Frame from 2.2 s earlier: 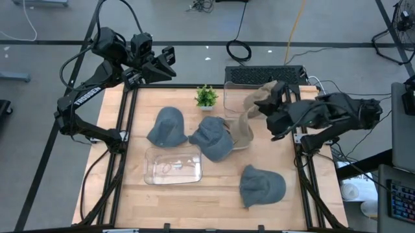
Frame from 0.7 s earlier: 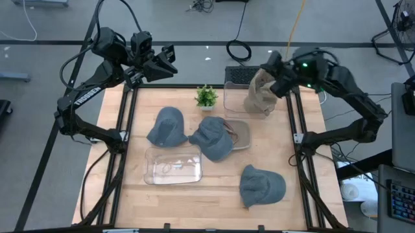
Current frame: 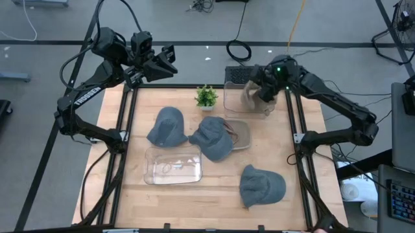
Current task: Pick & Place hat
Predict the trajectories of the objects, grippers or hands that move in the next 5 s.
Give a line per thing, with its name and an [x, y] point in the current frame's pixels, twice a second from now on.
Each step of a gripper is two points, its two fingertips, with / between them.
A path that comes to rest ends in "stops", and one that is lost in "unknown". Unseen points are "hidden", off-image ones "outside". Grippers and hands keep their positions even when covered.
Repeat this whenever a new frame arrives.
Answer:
robot's right gripper: [250, 80]/[249, 79] [254, 87]/[253, 86] [260, 87]/[258, 85] [263, 85]/[261, 79] [253, 80]/[256, 74] [238, 87]/[241, 82] [239, 92]/[239, 92] [255, 105]/[255, 105] [251, 93]/[252, 92] [253, 96]/[258, 91] [245, 104]/[251, 101]

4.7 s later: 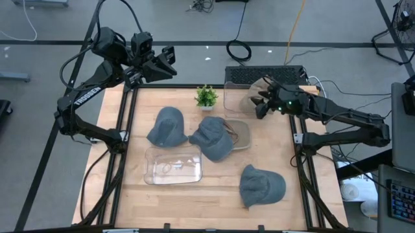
robot's right gripper: [251, 98]/[258, 93] [244, 109]/[248, 109] [244, 114]/[248, 117] [249, 124]/[254, 127] [242, 137]/[246, 143] [247, 145]/[251, 150] [248, 145]/[252, 151] [242, 142]/[247, 149] [243, 146]/[244, 147] [244, 147]/[244, 147] [253, 138]/[253, 138]

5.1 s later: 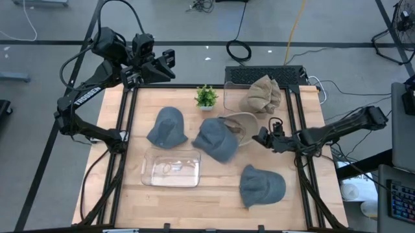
beige cap: [237, 129] [239, 114] [241, 99] [230, 83] [227, 66] [227, 53] [226, 46] [226, 47] [223, 49] [217, 57] [212, 66]
gray-blue cap: [216, 140] [216, 146] [216, 152] stops
robot's left gripper: [174, 77]/[170, 79] [174, 76]/[170, 79] [174, 77]/[170, 78] [178, 75]/[174, 76] [184, 66]/[181, 64] [187, 65]/[185, 64] [199, 71]/[197, 69] [210, 66]/[208, 64] [209, 60]/[206, 58] [208, 66]/[207, 66] [201, 75]/[201, 75]
robot's right gripper: [253, 137]/[253, 137] [259, 128]/[259, 128] [263, 105]/[263, 105] [259, 85]/[259, 85] [254, 69]/[254, 69] [253, 59]/[253, 59] [255, 55]/[255, 55] [256, 54]/[256, 54] [254, 56]/[254, 56] [247, 61]/[247, 61] [253, 72]/[258, 69]

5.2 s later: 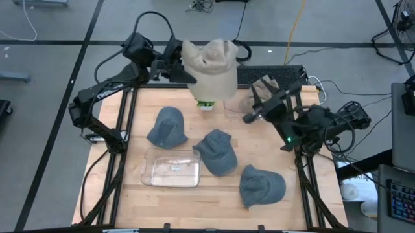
beige cap: [211, 69] [197, 59] [174, 60] [163, 78] [170, 97] [183, 110] [196, 121] [206, 124] [212, 125] [219, 119] [226, 111]
robot's left gripper: [196, 82]/[195, 82] [185, 82]/[184, 82] [169, 82]/[169, 82] [158, 99]/[158, 100] [163, 115]/[163, 115] [174, 126]/[173, 127] [183, 135]/[183, 135] [191, 135]/[190, 136] [197, 139]/[196, 140] [197, 139]/[197, 139] [196, 136]/[194, 141]
robot's right gripper: [252, 82]/[260, 77] [256, 86]/[269, 80] [249, 88]/[261, 80] [218, 104]/[225, 93] [214, 97]/[219, 87] [214, 101]/[217, 92] [212, 112]/[214, 103] [212, 118]/[213, 108] [215, 125]/[215, 115] [214, 118]/[214, 117] [218, 111]/[218, 111]

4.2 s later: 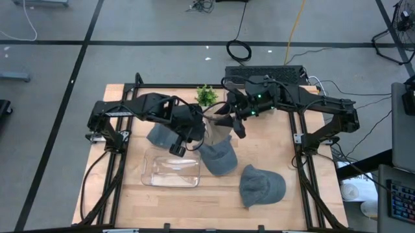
beige cap: [214, 124] [222, 116] [229, 107] [237, 99] [241, 76] [241, 81] [242, 86] [243, 90] [244, 93] stops
robot's left gripper: [197, 139]/[197, 139] [197, 139]/[197, 139] [192, 132]/[190, 140] [183, 123]/[182, 131] [177, 107]/[178, 115] [173, 94]/[176, 102] stops
robot's right gripper: [215, 123]/[214, 115] [214, 116]/[214, 116] [224, 106]/[224, 106] [236, 89]/[236, 89] [247, 63]/[247, 63] [247, 55]/[247, 55] [244, 66]/[244, 66] [243, 79]/[243, 79] [246, 85]/[246, 85] [249, 91]/[249, 91] [252, 92]/[255, 91]

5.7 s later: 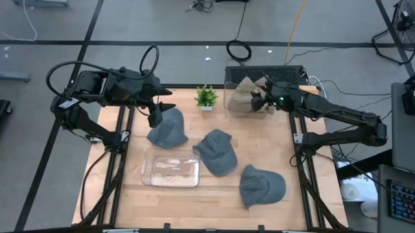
robot's right gripper: [251, 92]/[260, 87] [245, 96]/[252, 87] [249, 104]/[256, 94] [258, 141]/[264, 132] [268, 162]/[279, 157] [275, 171]/[287, 167] [272, 176]/[283, 172] [253, 175]/[262, 170] [250, 176]/[258, 170] [248, 179]/[253, 173] [250, 174]/[250, 174]

